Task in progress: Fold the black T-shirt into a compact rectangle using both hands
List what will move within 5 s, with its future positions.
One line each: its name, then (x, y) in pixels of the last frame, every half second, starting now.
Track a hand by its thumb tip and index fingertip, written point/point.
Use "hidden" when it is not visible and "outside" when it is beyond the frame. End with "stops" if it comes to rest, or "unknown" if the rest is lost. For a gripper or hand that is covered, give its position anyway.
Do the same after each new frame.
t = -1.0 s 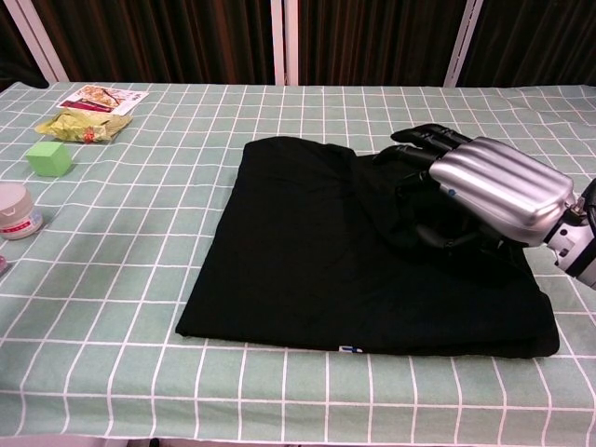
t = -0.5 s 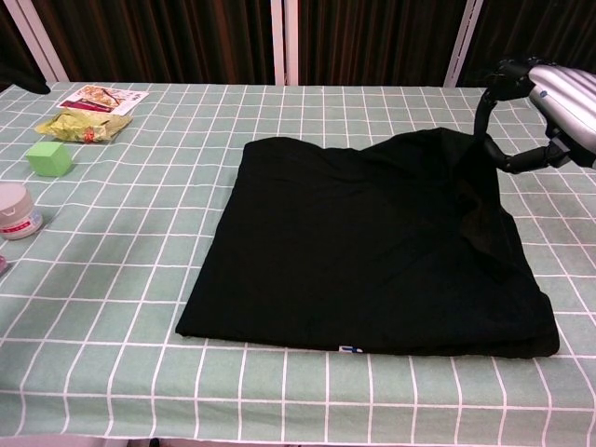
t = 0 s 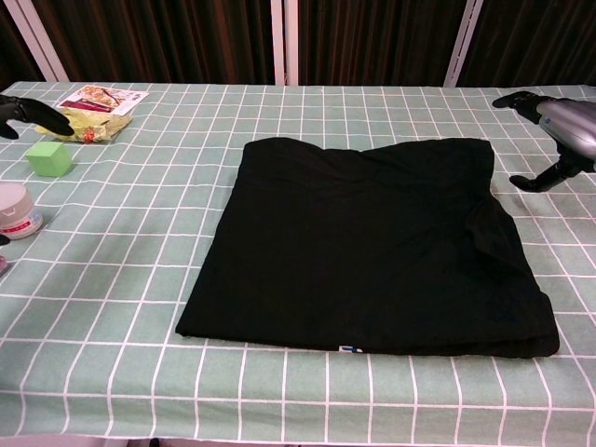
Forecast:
black T-shirt: (366, 250) (366, 250) (366, 250) (366, 250) (366, 251) (383, 251) (412, 244) (438, 238) (402, 251) (384, 249) (382, 249)
right robot hand: (510, 179)/(494, 103) (548, 202)/(499, 138) (524, 259)/(464, 201) (535, 271)/(477, 210) (514, 265)/(465, 228) (533, 248)/(490, 220) (547, 207)/(510, 187) (503, 163)/(469, 150) (389, 201)/(352, 204) (358, 192)/(282, 166) (429, 173)/(364, 150)
left robot hand: (9, 240)/(73, 132) (0, 214)/(48, 112) (0, 216)/(53, 113) (0, 223)/(54, 121) (0, 223)/(58, 121) (0, 215)/(54, 113) (0, 207)/(49, 104) (0, 205)/(40, 103) (0, 218)/(28, 116) (0, 218)/(24, 116) (0, 217)/(29, 115)

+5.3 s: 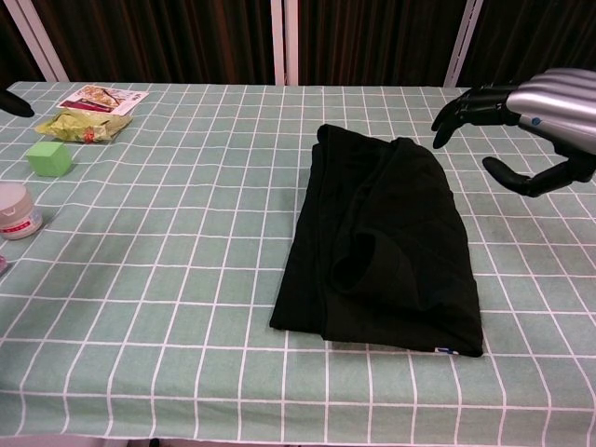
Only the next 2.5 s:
right robot hand: (484, 161)/(435, 146) (398, 205)/(364, 183) (402, 199)/(355, 183) (419, 283)/(365, 263) (410, 329)/(354, 301) outside
left robot hand: (0, 217)/(34, 115) (0, 228)/(28, 127) (0, 220)/(9, 119) (0, 221)/(15, 118) outside outside

